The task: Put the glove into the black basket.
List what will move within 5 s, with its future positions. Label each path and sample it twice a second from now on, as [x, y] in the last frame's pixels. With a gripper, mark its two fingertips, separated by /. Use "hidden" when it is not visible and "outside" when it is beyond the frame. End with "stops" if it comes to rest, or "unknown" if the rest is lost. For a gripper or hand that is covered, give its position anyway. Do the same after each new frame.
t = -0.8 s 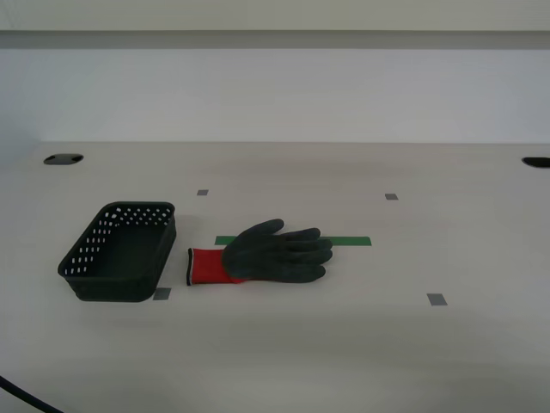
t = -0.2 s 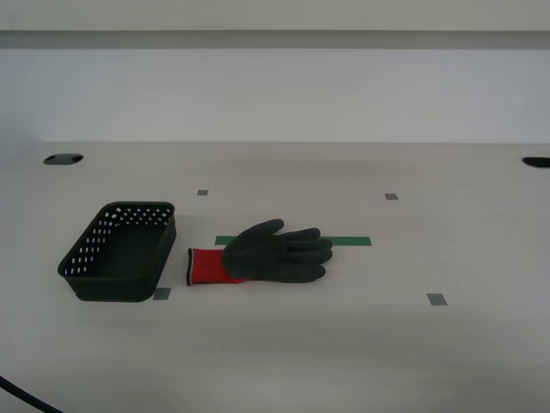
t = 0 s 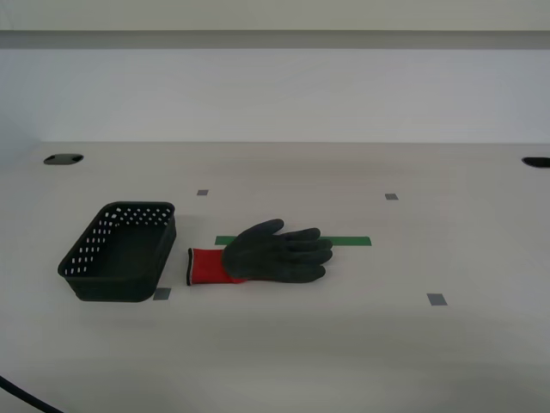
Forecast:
black work glove with red cuff: [262, 256] [262, 256] [262, 256] [262, 256] [262, 256] [262, 256] [260, 258] [256, 255] [261, 219] [222, 200] [138, 199]
robot's left gripper: outside outside [147, 62]/[147, 62] [232, 187]/[232, 187] [241, 244]/[254, 249] [252, 247]/[274, 256] [250, 268]/[272, 281] [265, 261]/[265, 261] [274, 211]/[274, 211] [232, 173]/[232, 173] [109, 181]/[109, 181]

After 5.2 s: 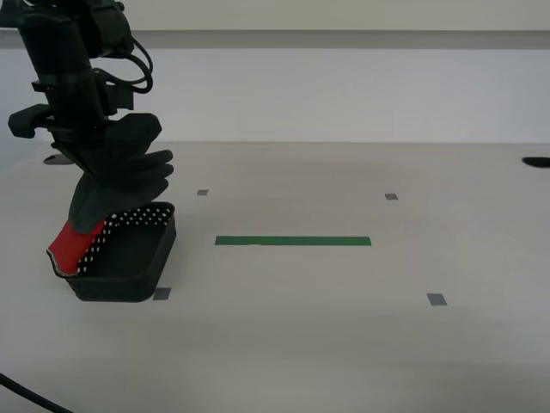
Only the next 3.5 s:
black work glove with red cuff: [112, 199] [114, 246] [117, 243] stops
robot's left gripper: [112, 188]/[112, 188] [122, 250]/[124, 250] [103, 222]/[129, 226] [120, 218]/[120, 218] [121, 217]/[121, 217] [123, 216]/[124, 216] stops

